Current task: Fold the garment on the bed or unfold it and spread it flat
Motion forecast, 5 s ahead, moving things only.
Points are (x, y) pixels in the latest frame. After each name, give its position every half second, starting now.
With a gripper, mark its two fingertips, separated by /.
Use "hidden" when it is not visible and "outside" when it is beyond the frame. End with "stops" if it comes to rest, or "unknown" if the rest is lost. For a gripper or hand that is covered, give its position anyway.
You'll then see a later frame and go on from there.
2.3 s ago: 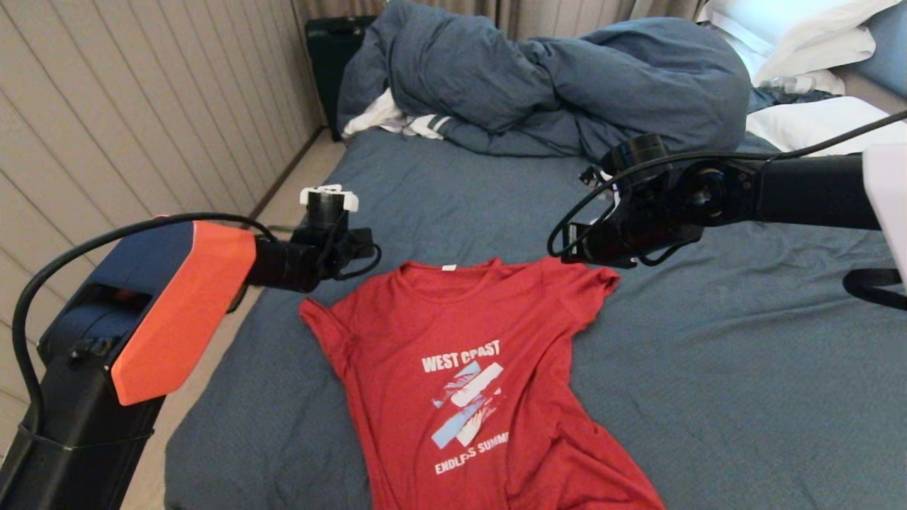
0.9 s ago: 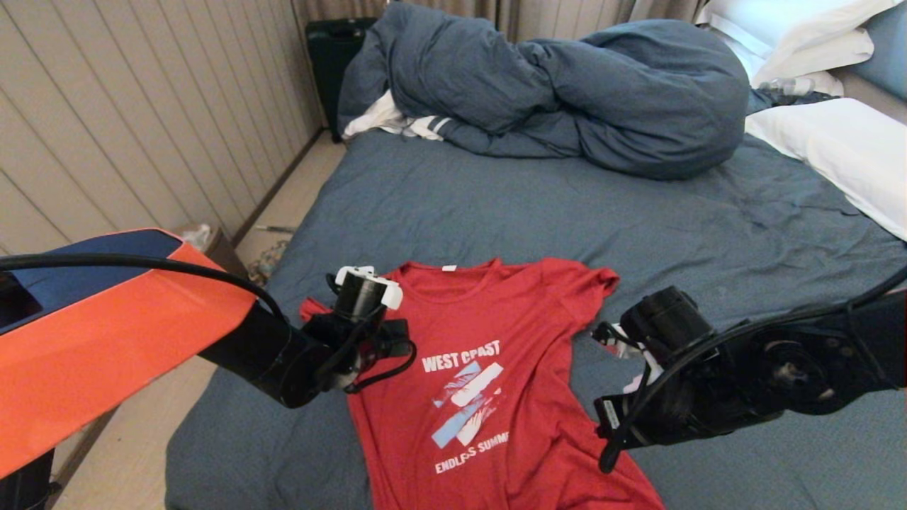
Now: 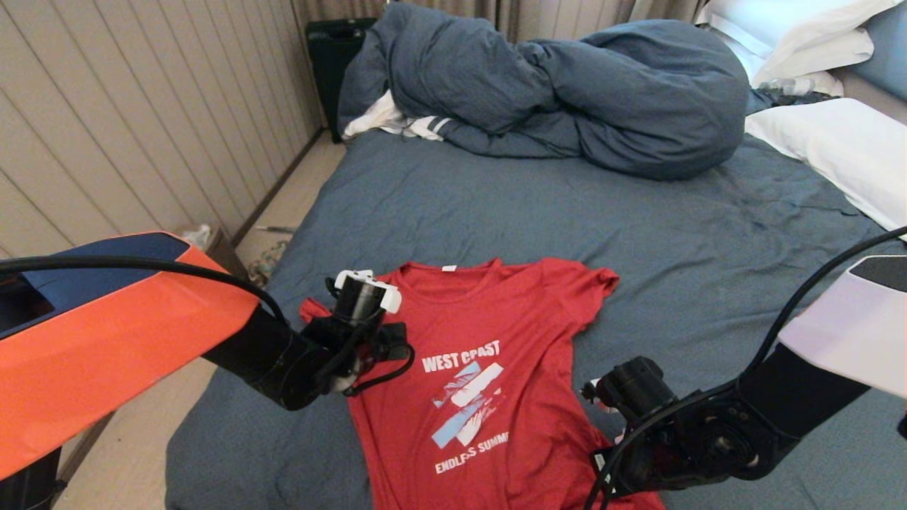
robot's left gripper: (385, 334)/(386, 334) (385, 335)/(386, 335) (385, 335)/(386, 335) (385, 334)/(385, 334) (382, 327)/(383, 327) (346, 284)/(347, 283) (197, 291)/(199, 290) (97, 402)/(98, 401) outside outside outside
robot's right gripper: (615, 479)/(617, 478) (649, 505)/(651, 504) outside outside outside (716, 417)/(718, 417) (785, 363)/(788, 363) (837, 457)/(840, 457) outside outside outside

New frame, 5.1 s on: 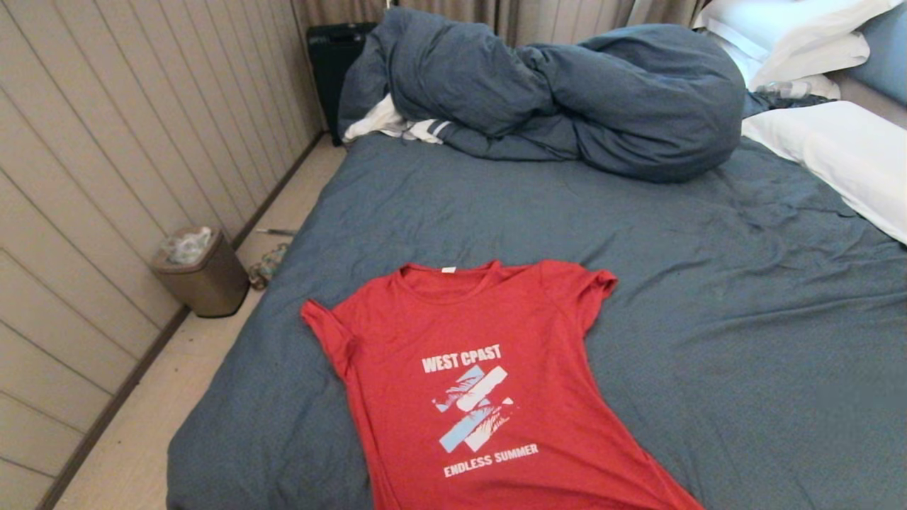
robot's left gripper: outside outside outside (7, 364)/(8, 364) (225, 270)/(226, 270) (303, 286)/(304, 286) (306, 326)/(336, 314) (301, 337)/(344, 318) (312, 338)/(341, 324) (338, 331)/(340, 330) (373, 304)/(374, 303)
robot's right gripper: outside outside outside outside (713, 221)/(715, 221) (646, 212)/(648, 212) (639, 216)/(640, 217) (634, 224)/(636, 224) (633, 227)/(634, 227) (634, 225)/(635, 226) (643, 216)/(645, 217)

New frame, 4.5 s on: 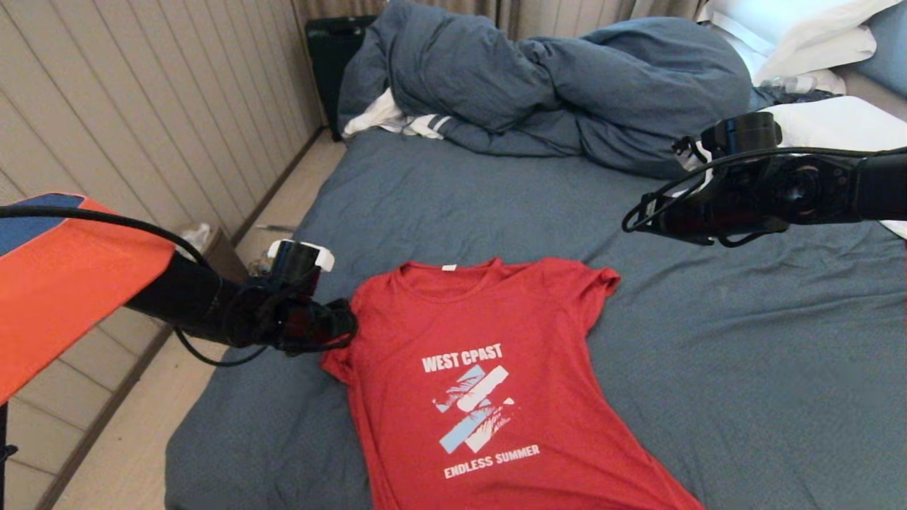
robot's left gripper: (340, 330)/(341, 330) (376, 303)/(378, 302) (396, 298)/(397, 298) (388, 303)/(389, 302) (419, 301)/(421, 301) (422, 305)/(423, 304) (432, 305)/(433, 305) (410, 305)/(445, 299) (402, 306)/(435, 299) (366, 303)/(367, 303) (315, 294)/(316, 294)
robot's right gripper: (634, 225)/(636, 225) (644, 216)/(646, 216) (645, 215)/(647, 215) (645, 215)/(646, 215) (645, 214)/(646, 215) (644, 215)/(646, 216) (644, 216)/(645, 217) (643, 217)/(645, 218) (642, 219)/(644, 219) (632, 237)/(633, 237) (597, 271)/(621, 275)

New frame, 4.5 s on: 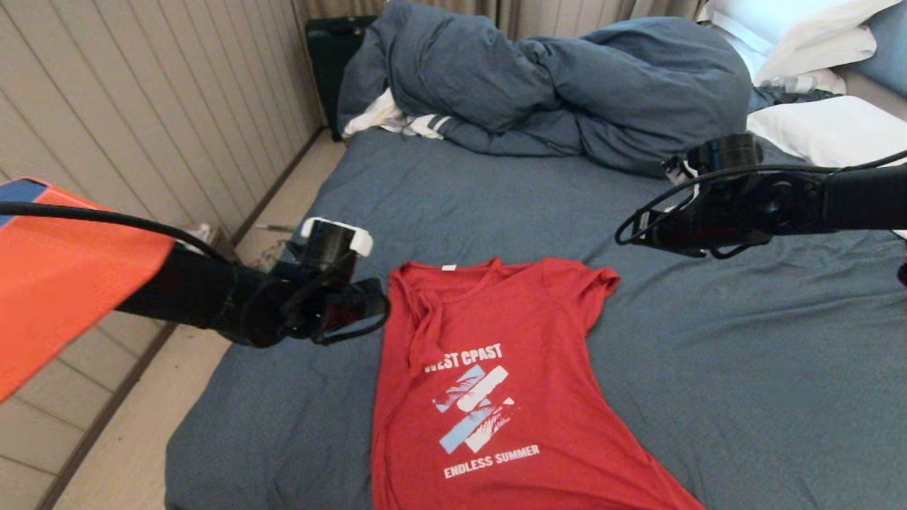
robot's left gripper: (361, 302)/(361, 301) (315, 294)/(316, 294) (315, 297)/(316, 296) (316, 301)/(317, 301) (320, 305)/(321, 304) (321, 303)/(322, 303) (324, 307)/(325, 307) (338, 320)/(338, 320) (347, 328)/(347, 328) stops
robot's right gripper: (630, 240)/(632, 240) (596, 273)/(621, 277) (584, 290)/(626, 294) (575, 306)/(609, 308) (590, 301)/(592, 301) (613, 271)/(615, 271) (583, 283)/(584, 283) (541, 301)/(542, 300) (520, 311)/(545, 300) (516, 300)/(558, 284) (489, 307)/(534, 283)

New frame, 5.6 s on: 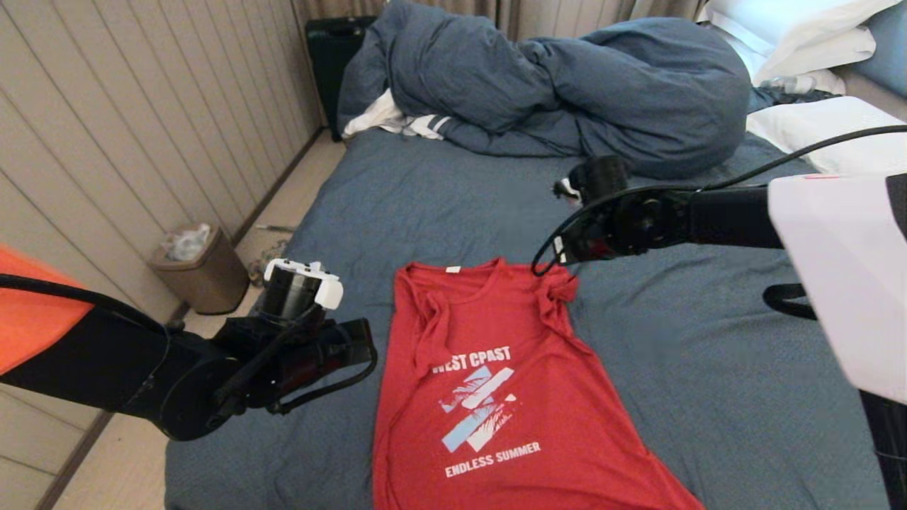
robot's left gripper: (357, 337)/(358, 336) (358, 338)/(359, 338) (359, 340)/(360, 340) (363, 347)/(364, 346) (367, 347)/(368, 346) (370, 350)/(370, 350) (373, 356)/(374, 356) (375, 362)/(376, 362) (380, 369)/(381, 368) stops
robot's right gripper: (555, 251)/(588, 243) (598, 281)/(600, 281) (564, 291)/(566, 291) (518, 279)/(520, 278) (506, 288)/(507, 288) (529, 277)/(531, 276) (533, 302)/(535, 302) (533, 332)/(535, 332) (533, 340)/(535, 340) (526, 299)/(527, 299) (520, 279)/(522, 279)

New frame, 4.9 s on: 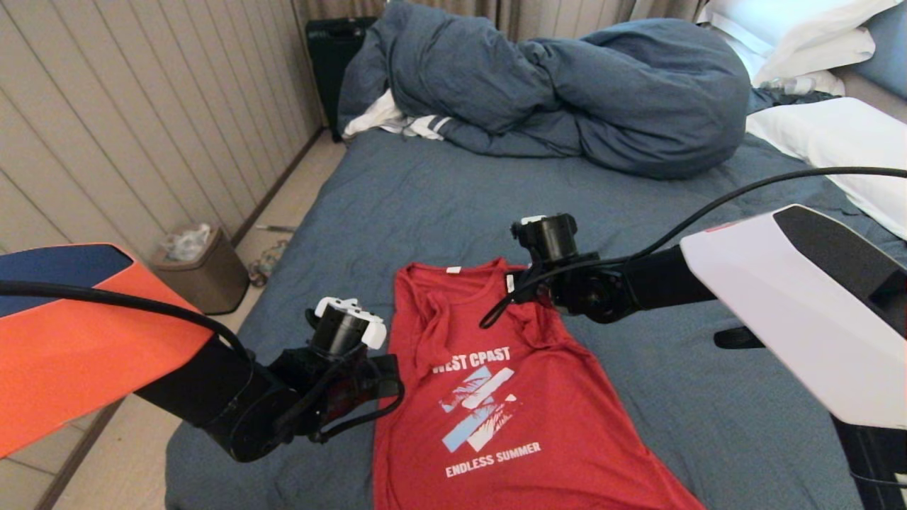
robot's left gripper: (382, 370)/(383, 370) (383, 371)/(383, 370) (383, 364)/(384, 364) (361, 334)/(362, 334) (347, 381)/(348, 381) (357, 419)/(358, 419) (360, 424)/(361, 424) stops
robot's right gripper: (522, 279)/(523, 279) (521, 276)/(522, 276) (516, 273)/(517, 273) (552, 253)/(553, 253) (629, 333)/(631, 333) (639, 438)/(641, 438) (633, 438)/(656, 436) (633, 449)/(682, 444) (634, 468)/(694, 462) (629, 489)/(676, 482) outside

